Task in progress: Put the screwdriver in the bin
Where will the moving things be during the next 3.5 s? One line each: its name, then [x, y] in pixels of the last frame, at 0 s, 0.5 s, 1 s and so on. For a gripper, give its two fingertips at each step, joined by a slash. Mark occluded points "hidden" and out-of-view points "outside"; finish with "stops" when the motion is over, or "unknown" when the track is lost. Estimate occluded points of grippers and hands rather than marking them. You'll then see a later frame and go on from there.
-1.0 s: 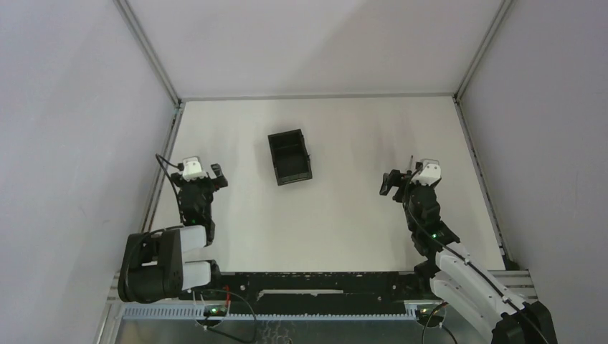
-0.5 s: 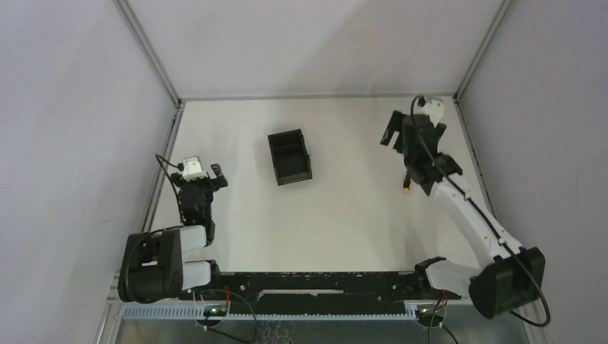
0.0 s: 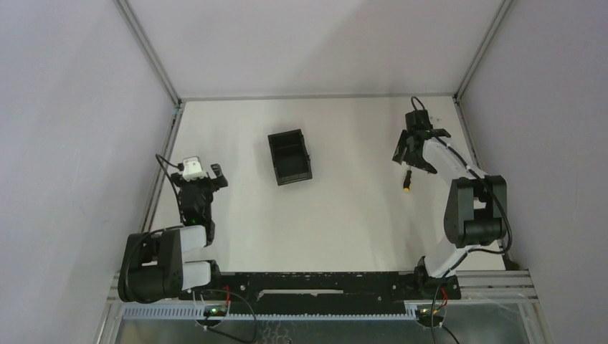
black and yellow screwdriver: [409, 175] [408, 174] [408, 161] [338, 137] [297, 147] [290, 157] [292, 163] [293, 166]
right gripper: [396, 161]/[413, 166] [401, 179]/[411, 181] [401, 169]/[410, 171] [335, 147]/[343, 145] [297, 155]/[305, 152] [290, 162]/[299, 158] [290, 164]/[302, 159] [324, 153]/[339, 152]

